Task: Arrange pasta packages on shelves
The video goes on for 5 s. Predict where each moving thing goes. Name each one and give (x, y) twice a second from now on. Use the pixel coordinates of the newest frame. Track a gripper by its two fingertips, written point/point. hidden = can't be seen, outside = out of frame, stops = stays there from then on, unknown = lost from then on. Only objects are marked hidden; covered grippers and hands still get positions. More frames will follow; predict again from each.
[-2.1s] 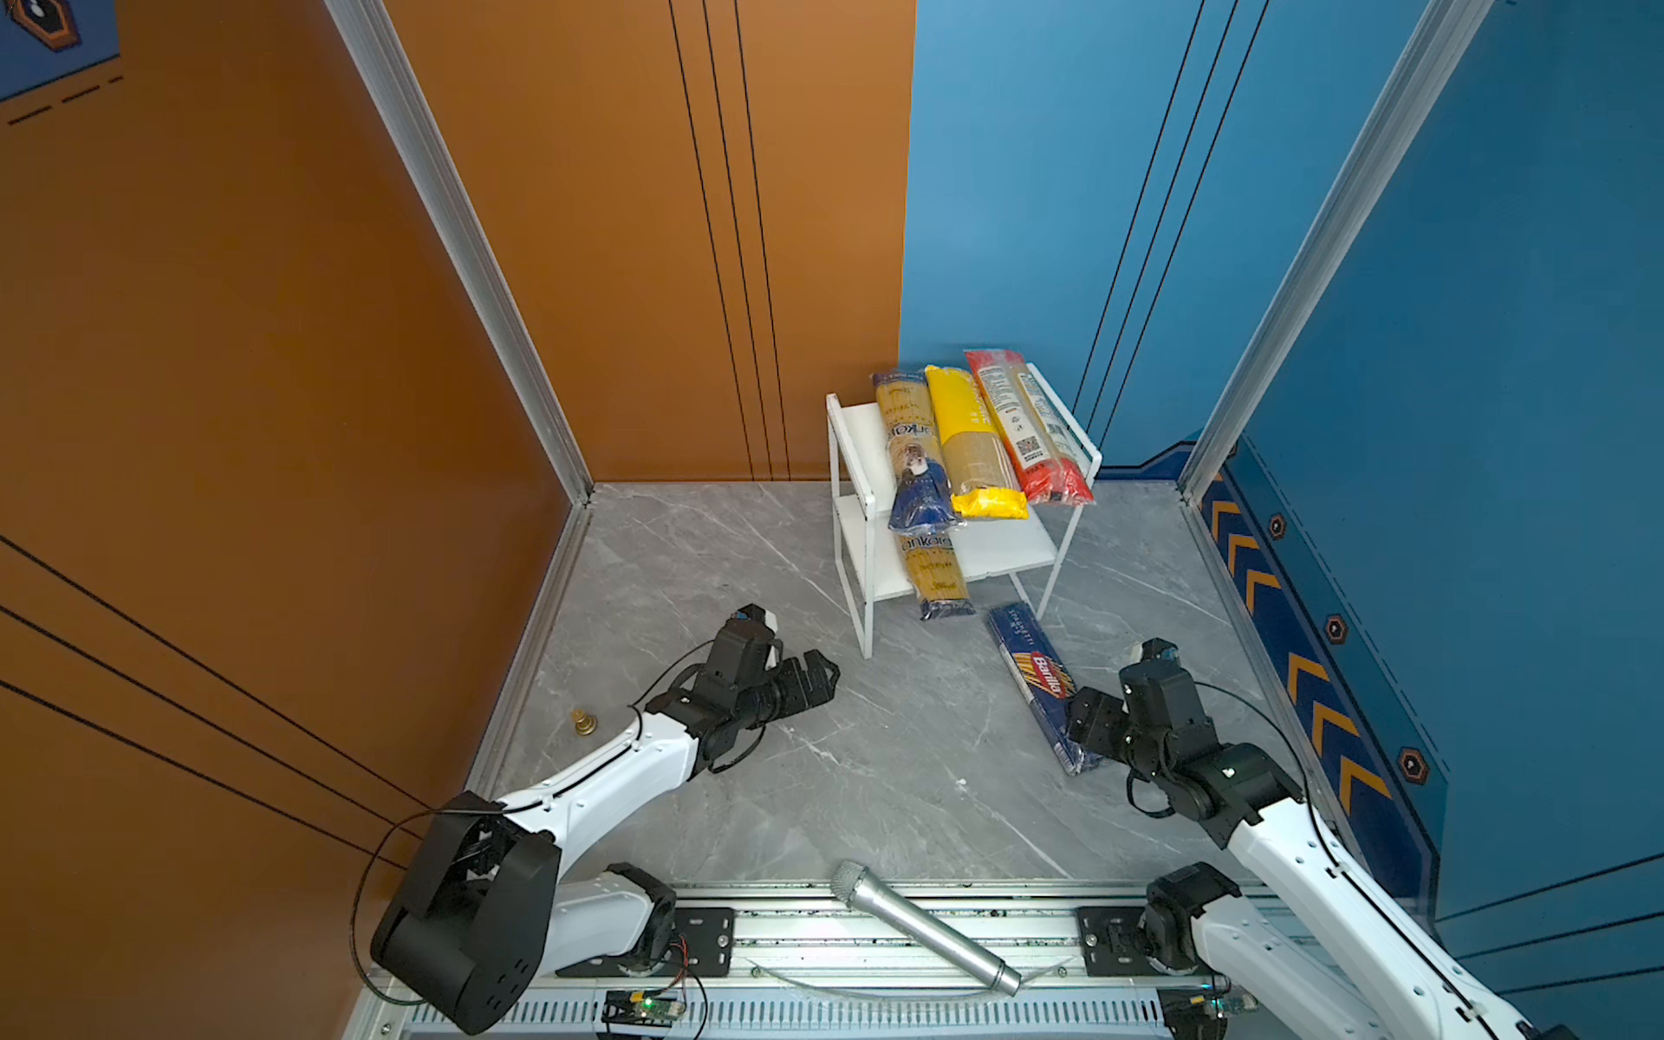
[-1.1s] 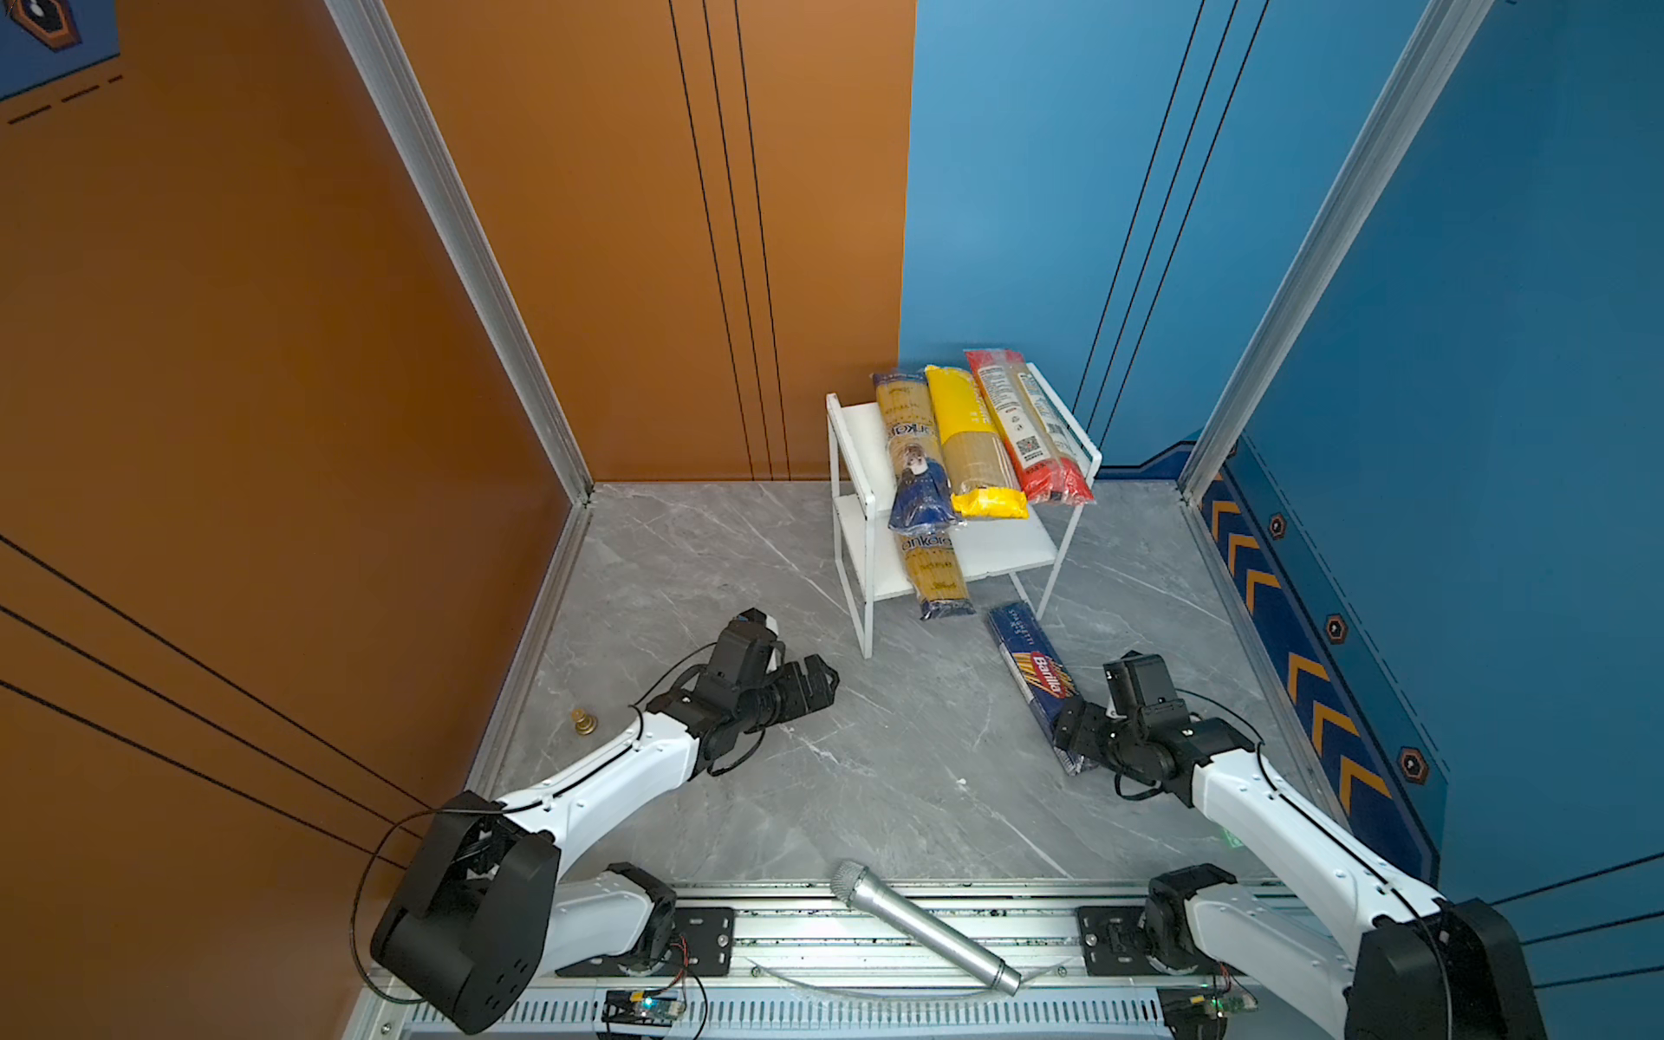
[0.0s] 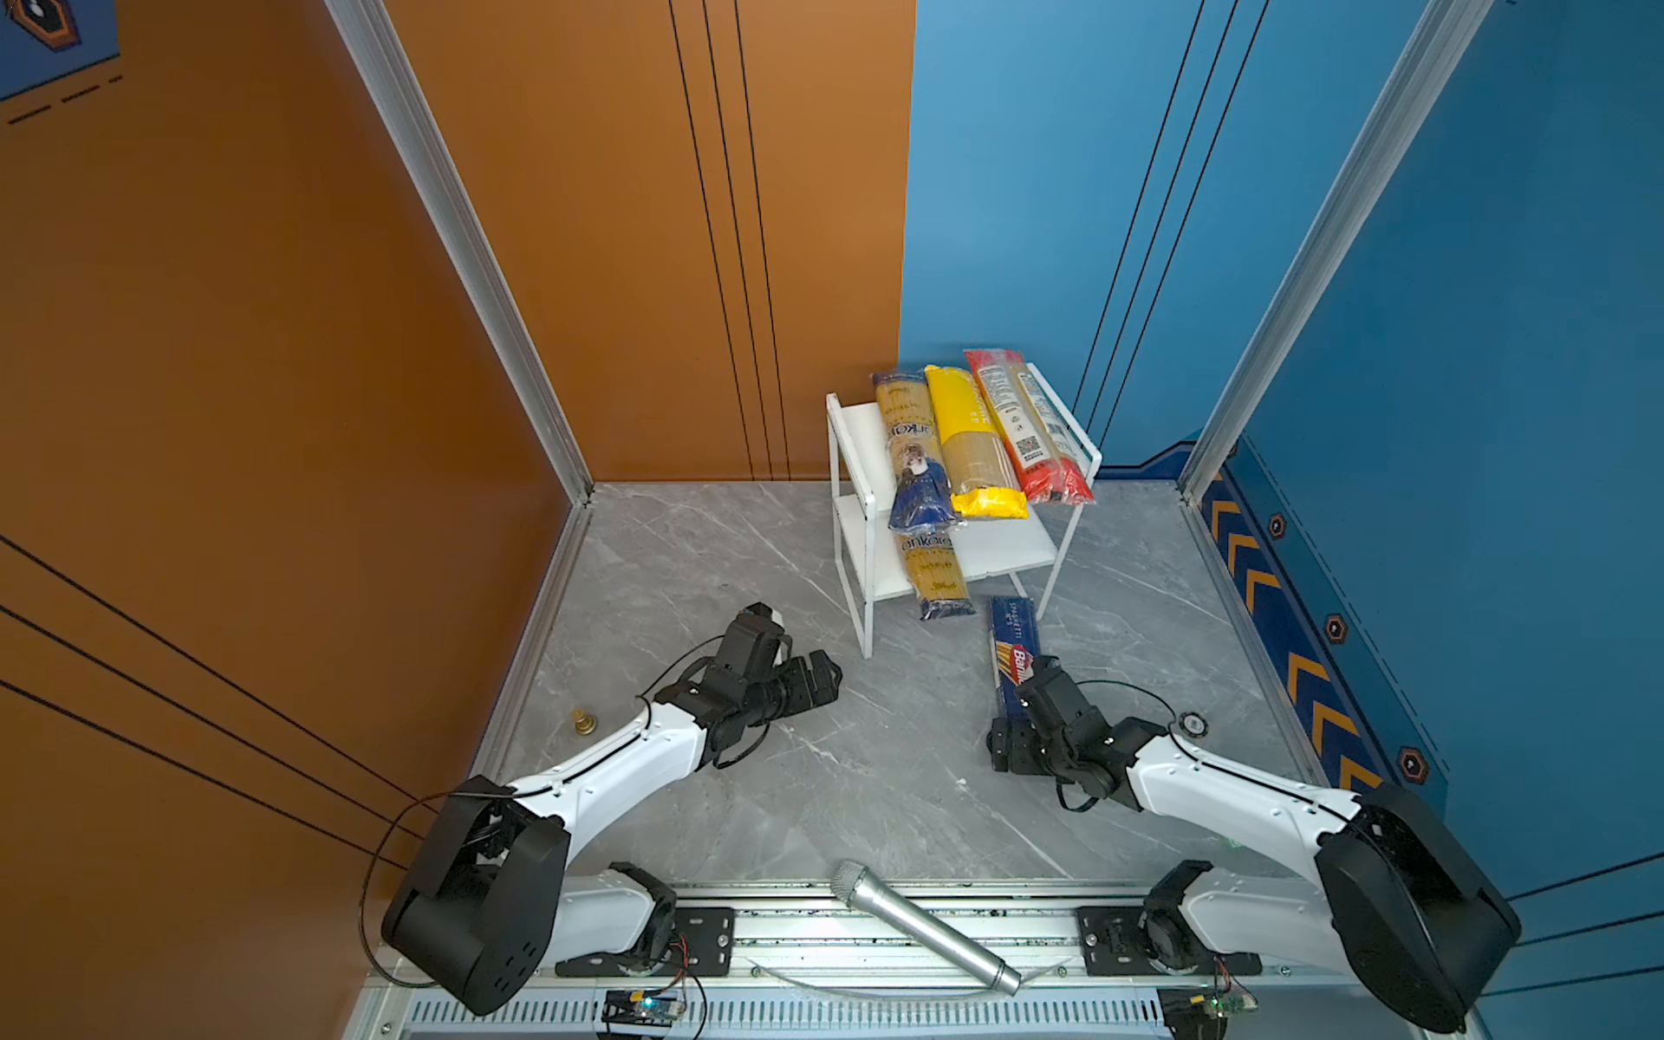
dark blue Barilla spaghetti package: (1017, 676) (1017, 673) (1016, 673) (1014, 674) (1027, 692) (1046, 695) (1056, 691) (1054, 673) (1043, 643) (1035, 598) (1022, 559)
robot's right gripper: (993, 741)/(1051, 742) (995, 728)/(1049, 731) (998, 722)/(1039, 723) (1003, 719)/(1029, 720) (1024, 737)/(1048, 738) (1052, 746)/(1076, 747) (1063, 740)/(1087, 740) (1064, 730)/(1088, 728) (1052, 704)/(1077, 698) (1043, 653)/(1068, 650) (1023, 613)/(1046, 612)

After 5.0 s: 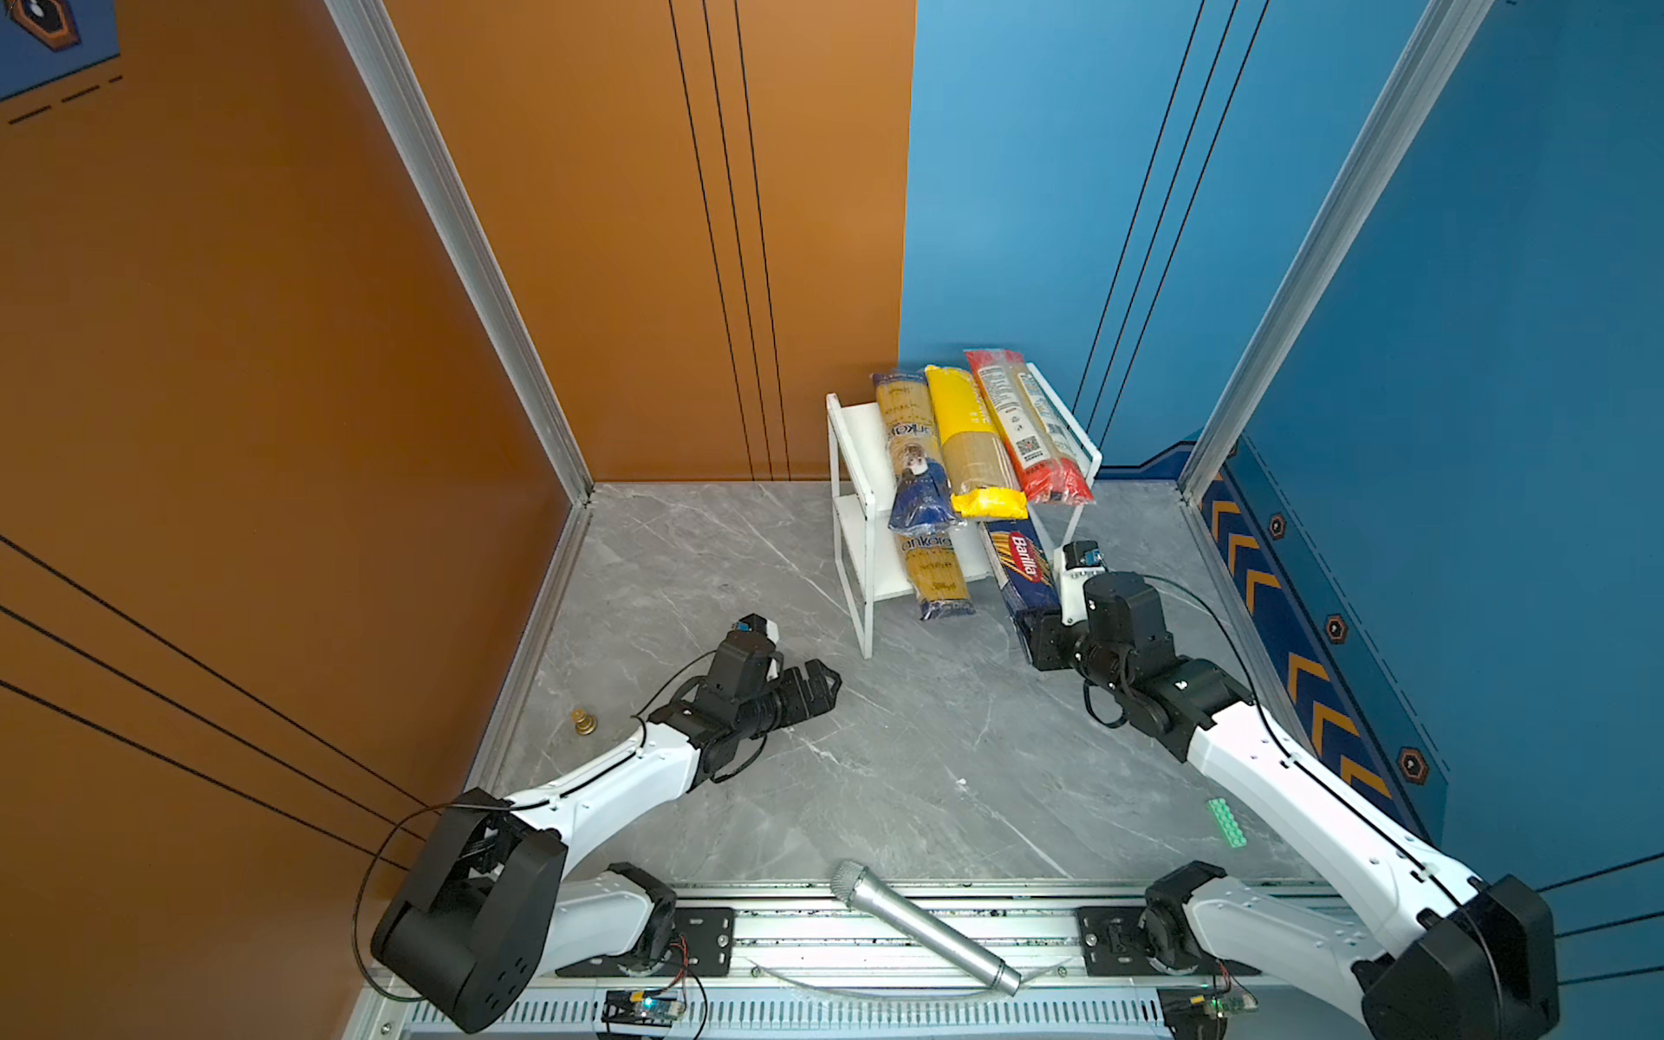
dark blue Barilla spaghetti package: (1022, 559) (1010, 539) (1005, 528) (1001, 521) (997, 514) stops
robot's right gripper: (1023, 613)/(1046, 612) (1011, 595)/(1034, 593) (1006, 586)/(1029, 585) (1002, 577)/(1024, 576) (996, 567)/(1018, 566) stops

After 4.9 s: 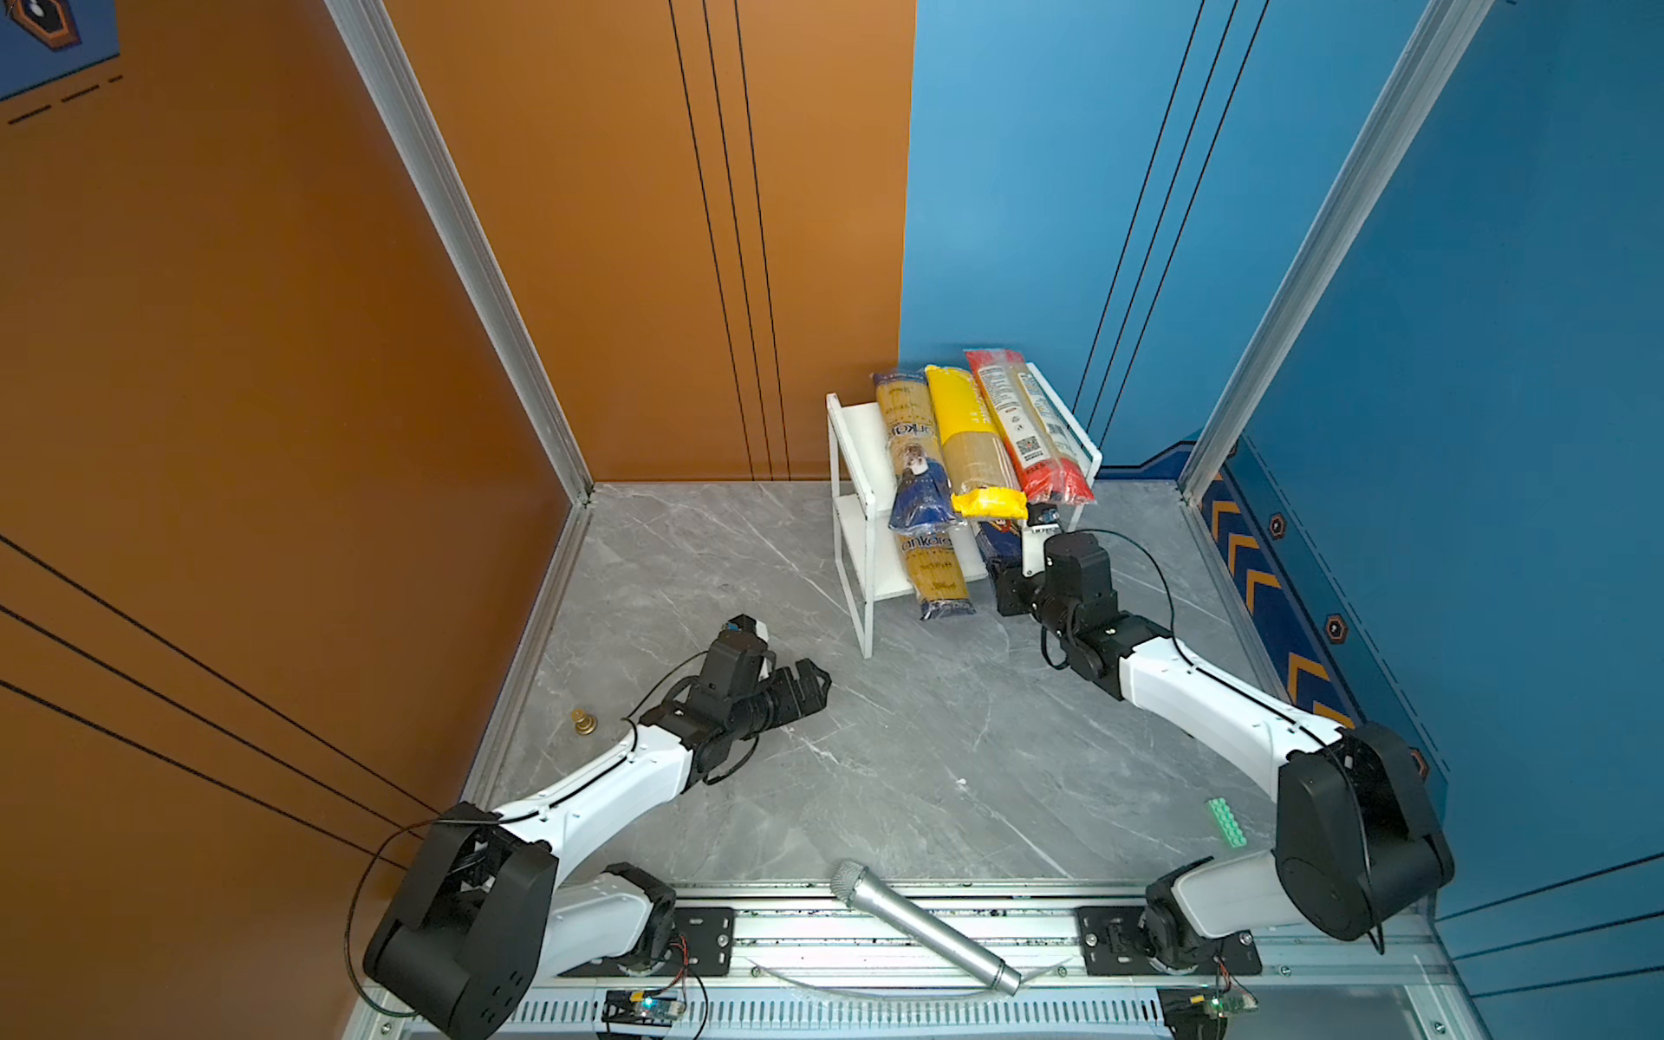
robot's right gripper: (995, 558)/(1017, 556) (997, 556)/(1019, 553) (996, 554)/(1018, 551) (995, 545)/(1025, 542) (996, 544)/(1025, 541) (996, 543)/(1030, 540) (996, 542)/(1036, 539) (995, 544)/(1040, 540) (996, 547)/(1043, 543) (999, 550)/(1048, 546) (1004, 558)/(1053, 553)

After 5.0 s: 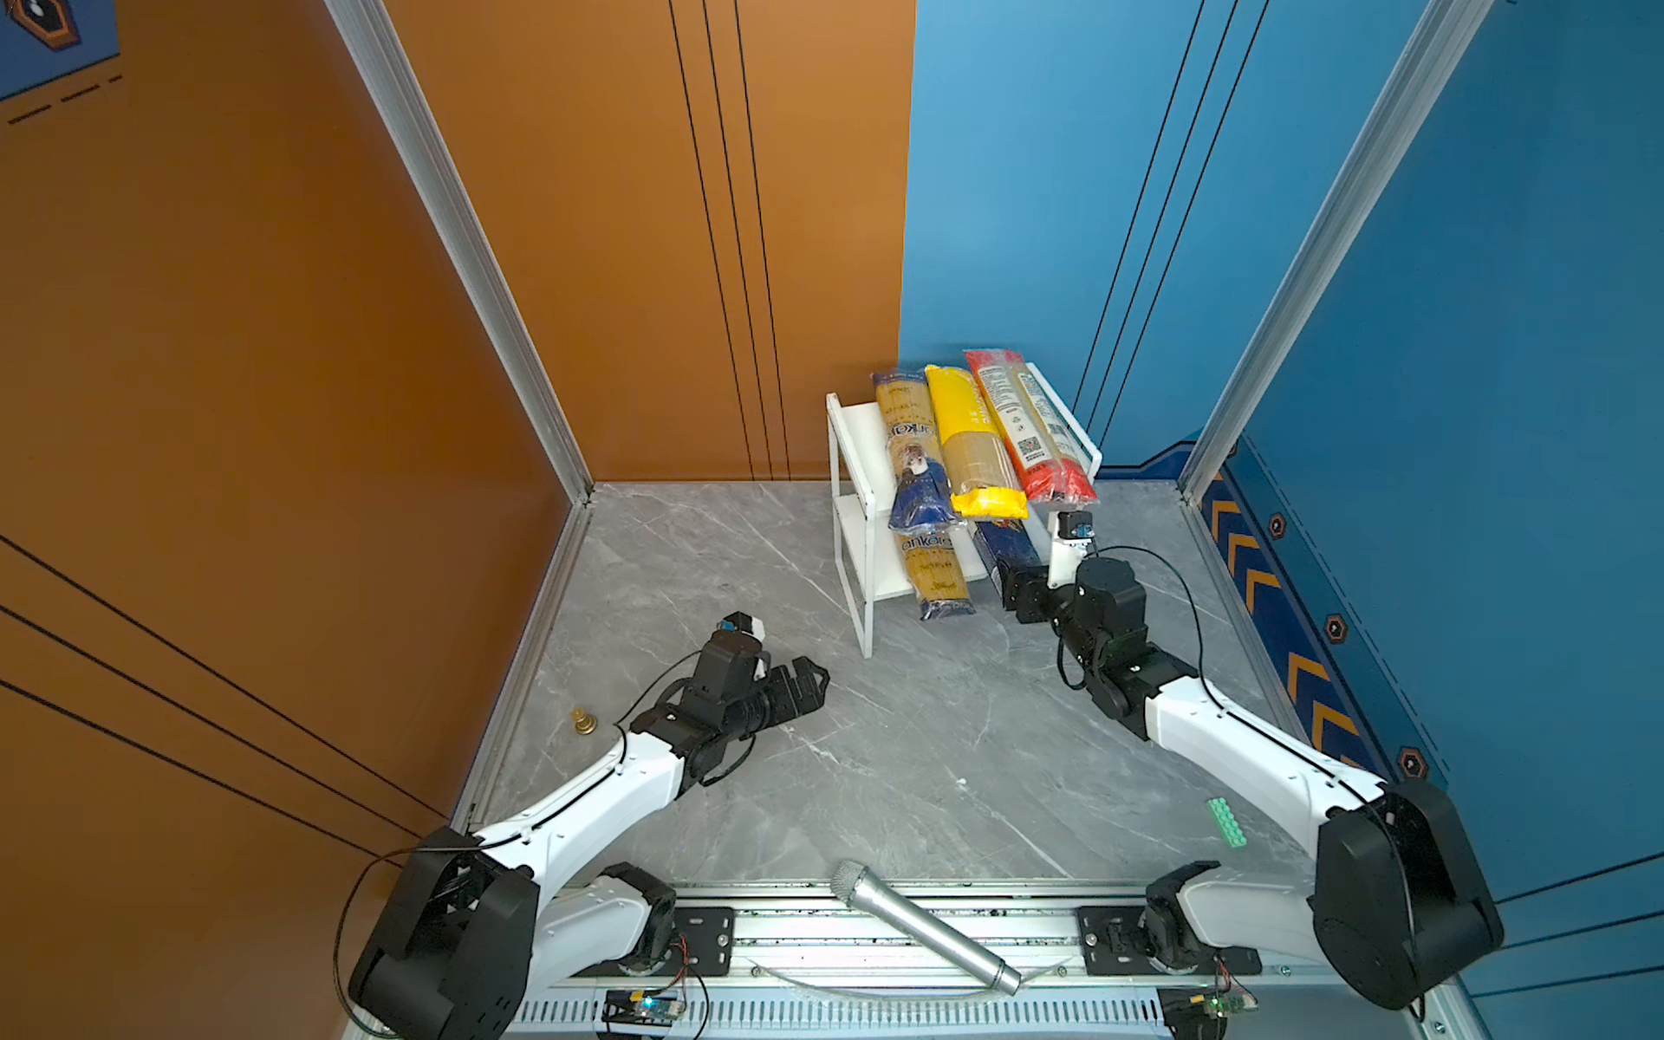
robot's left gripper: (775, 697)/(827, 676) (775, 696)/(826, 676) (774, 697)/(826, 676) (772, 699)/(824, 678) (772, 697)/(824, 677) (771, 694)/(824, 674) (768, 682)/(822, 662) (754, 664)/(810, 643) (740, 656)/(796, 635) (716, 618)/(778, 609) (669, 599)/(735, 592)
robot's right gripper: (1004, 558)/(1053, 553) (1004, 565)/(1053, 560) (1005, 575)/(1055, 569) (1016, 597)/(1066, 589) (1017, 630)/(1067, 620) (1030, 656)/(1088, 643) (1035, 667)/(1100, 654) (1051, 664)/(1116, 657) (1075, 652)/(1139, 656) (1090, 643)/(1151, 655) (1085, 635)/(1143, 648)

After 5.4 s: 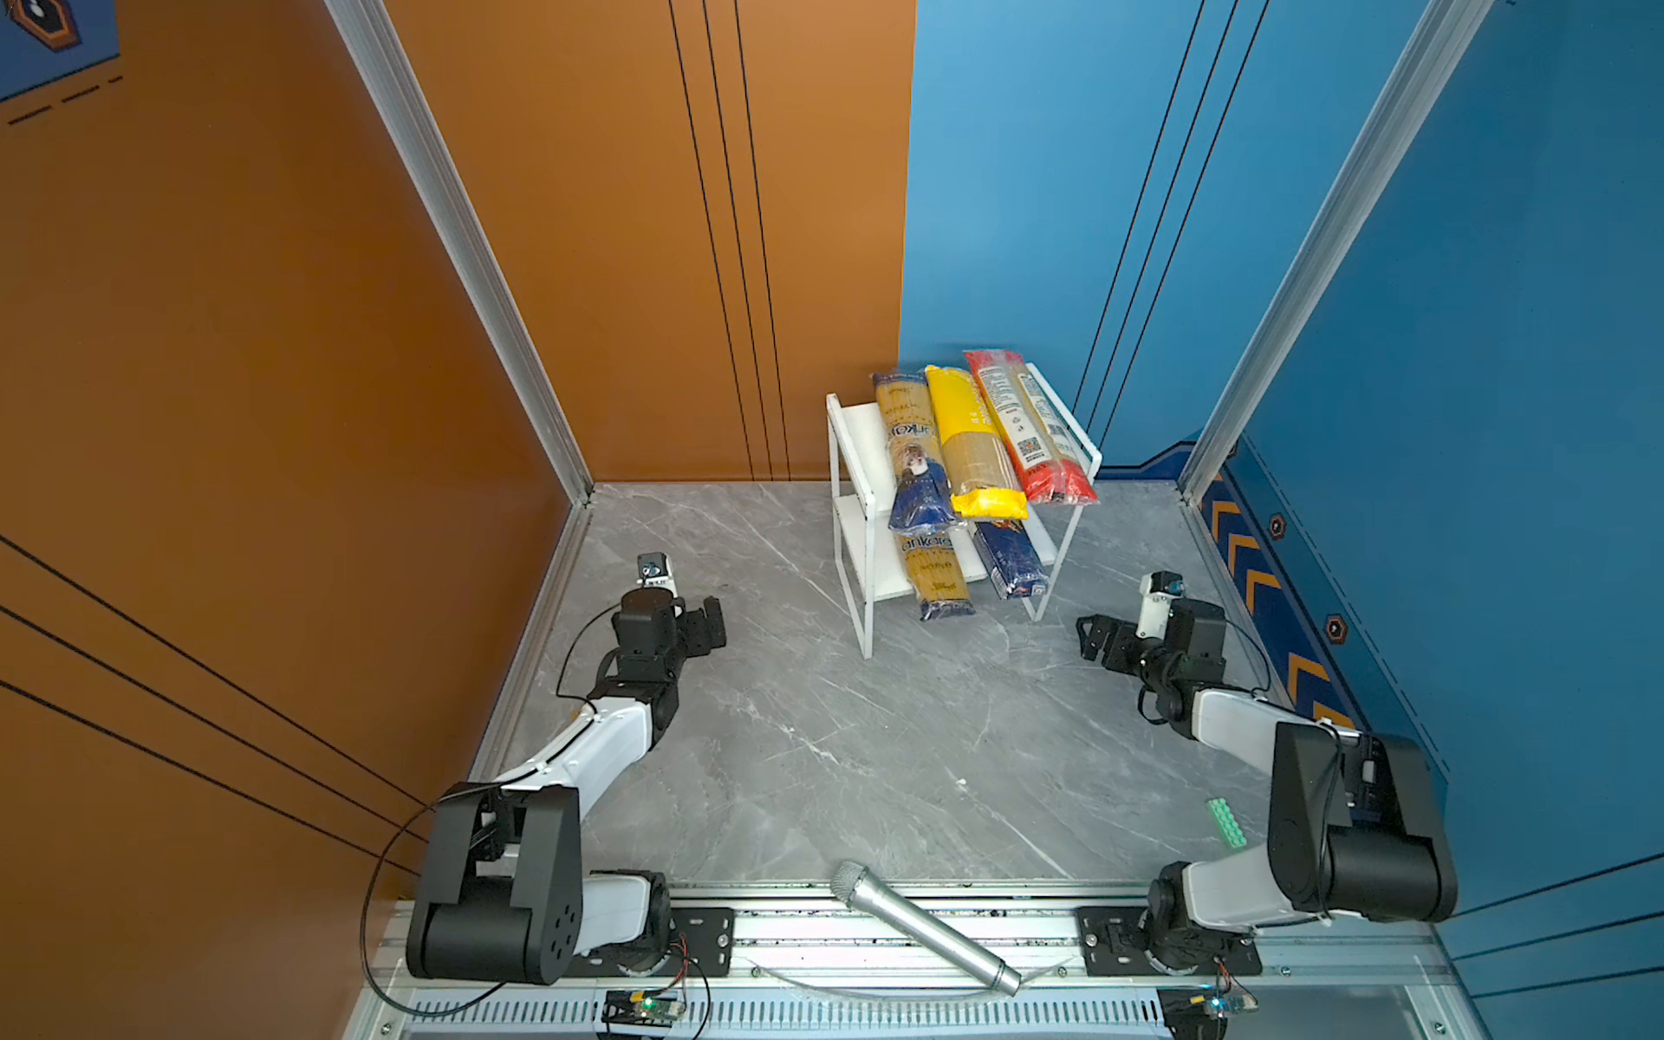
robot's left gripper: (649, 609)/(712, 601) (644, 611)/(707, 605) (654, 642)/(716, 639) (656, 624)/(719, 623) stops

